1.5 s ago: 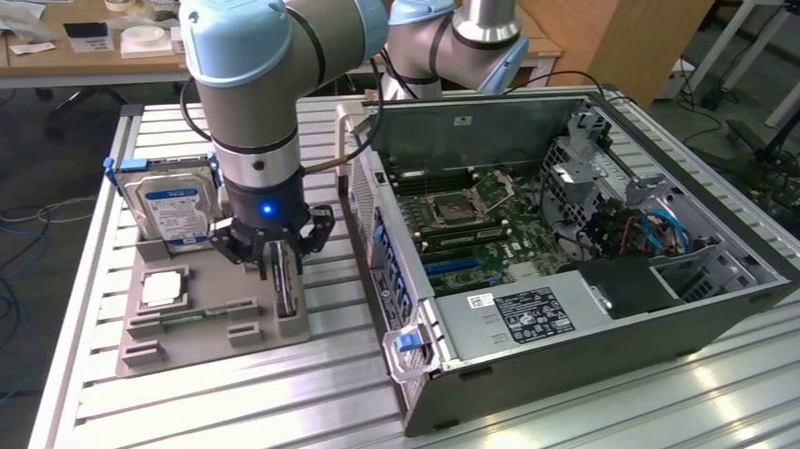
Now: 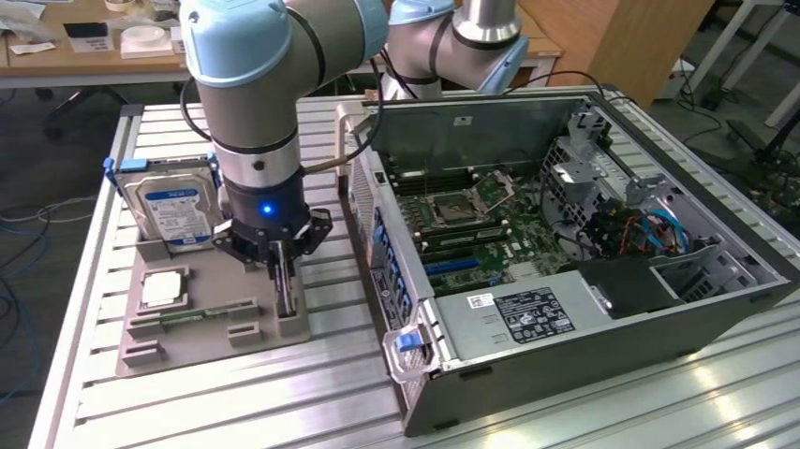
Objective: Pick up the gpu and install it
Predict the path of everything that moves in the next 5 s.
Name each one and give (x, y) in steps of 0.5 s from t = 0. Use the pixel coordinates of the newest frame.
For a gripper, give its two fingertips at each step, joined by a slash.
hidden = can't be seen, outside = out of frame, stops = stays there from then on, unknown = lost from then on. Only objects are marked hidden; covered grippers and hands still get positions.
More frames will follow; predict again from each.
graphics card: (281, 269) (281, 269) (281, 269) (281, 269) (281, 267) (280, 263) (279, 259) (278, 256) (278, 254) stops
robot gripper: (272, 278)/(291, 276) (272, 278)/(291, 276) (272, 278)/(291, 276) (272, 278)/(291, 276) (272, 275)/(291, 273) (271, 271)/(290, 268) (271, 266)/(290, 264) (270, 263)/(290, 261) (269, 261)/(289, 259) stops

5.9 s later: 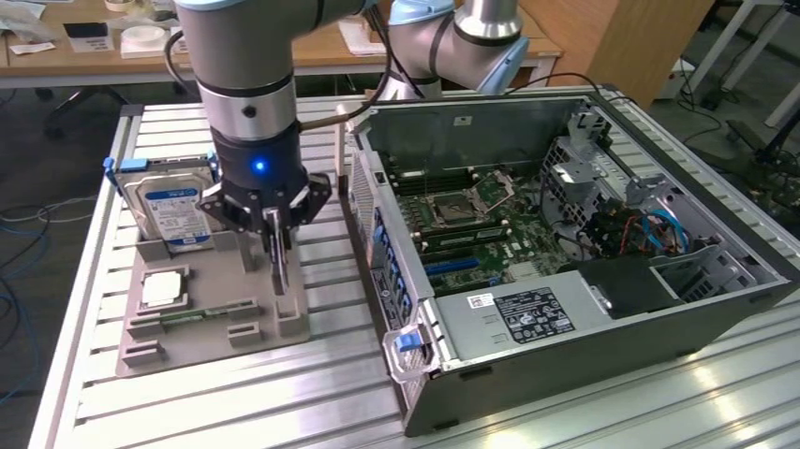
graphics card: (275, 242) (275, 239) (274, 237) (274, 234) (274, 231) (273, 228) (273, 225) (272, 222) (272, 219) (271, 215) (270, 211)
robot gripper: (268, 251)/(288, 248) (267, 248)/(287, 246) (266, 245)/(286, 243) (266, 243)/(286, 240) (265, 239)/(286, 237) (265, 237)/(286, 234) (264, 234)/(285, 232) (264, 231)/(285, 229) (263, 228)/(284, 225) (262, 224)/(284, 221) (261, 220)/(283, 217)

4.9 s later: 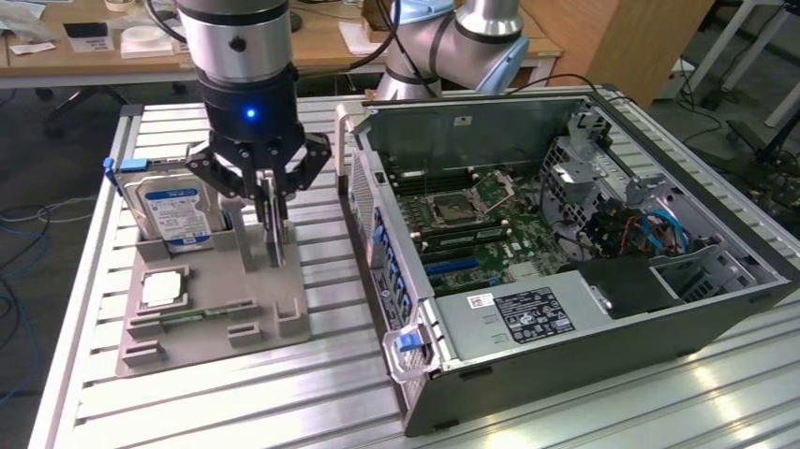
graphics card: (270, 212) (270, 207) (269, 202) (267, 196) (266, 189) (264, 179) (263, 170) (261, 161) (260, 155) (259, 148) (258, 142)
robot gripper: (261, 221)/(284, 218) (261, 216)/(282, 213) (259, 211)/(281, 208) (258, 205)/(281, 202) (257, 198)/(280, 195) (256, 189)/(278, 186) (254, 179)/(277, 177) (252, 171)/(276, 168) (251, 165)/(275, 162) (250, 158)/(275, 156) (249, 152)/(274, 150)

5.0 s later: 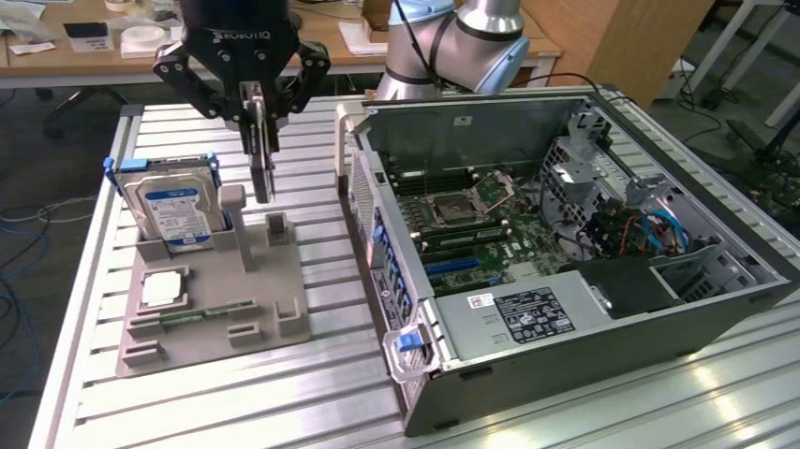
graphics card: (258, 142) (262, 141) (272, 140) (281, 139) (289, 138) (297, 138) (305, 138) (312, 137) (320, 136) (329, 135) (338, 135)
robot gripper: (249, 152)/(274, 150) (252, 152)/(278, 150) (262, 152)/(287, 149) (270, 150)/(295, 148) (278, 150)/(302, 147) (285, 150)/(310, 147) (292, 149)/(317, 147) (300, 148)/(325, 146) (307, 147)/(332, 146) (316, 147)/(341, 145) (324, 146)/(349, 145)

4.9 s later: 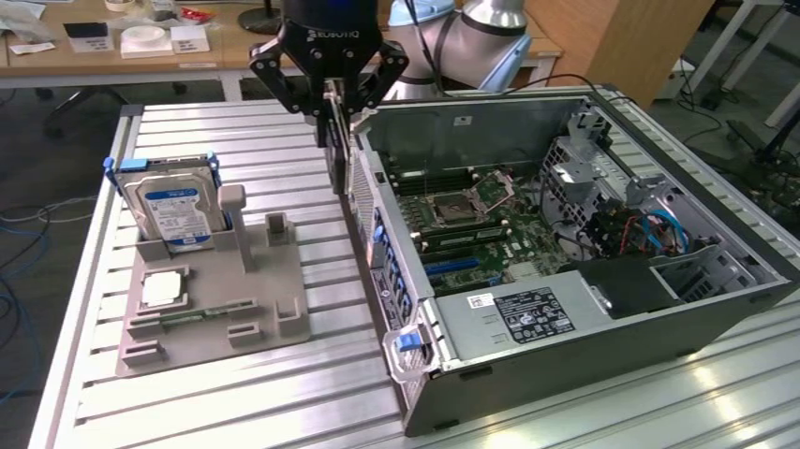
graphics card: (336, 135) (345, 134) (354, 133) (366, 133) (377, 132) (388, 131) (396, 131) (408, 130) (420, 130) (434, 129) (448, 128)
robot gripper: (322, 146)/(348, 145) (331, 145)/(356, 144) (340, 145)/(364, 143) (353, 144)/(376, 143) (363, 143)/(387, 142) (372, 142)/(396, 141) (381, 141)/(405, 140) (392, 140)/(416, 139) (405, 140)/(429, 138) (419, 139)/(442, 137) (433, 138)/(456, 136)

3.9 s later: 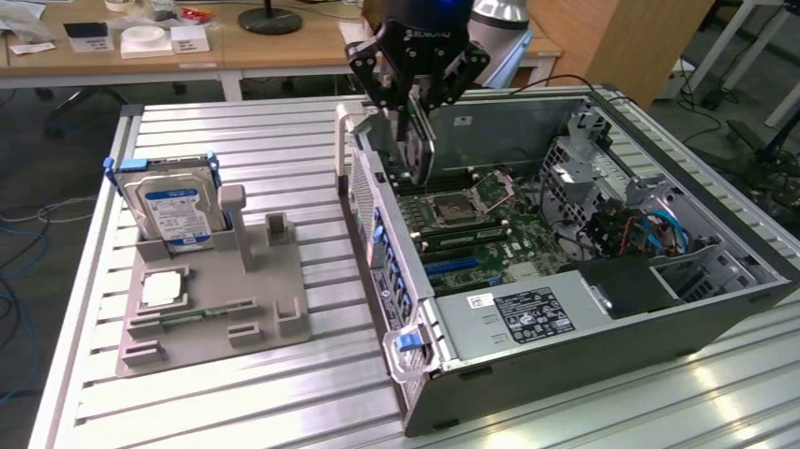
graphics card: (418, 130) (431, 129) (445, 128) (459, 128) (472, 127) (488, 126) (503, 125) (519, 124) (532, 123) (544, 122) (546, 122)
robot gripper: (402, 140)/(426, 138) (416, 139)/(440, 137) (430, 138)/(453, 137) (444, 138)/(467, 136) (458, 137)/(480, 135) (472, 136)/(494, 134) (487, 135)/(509, 133) (502, 134)/(523, 131) (515, 133)/(536, 131) (527, 133)/(548, 131) (528, 133)/(549, 131)

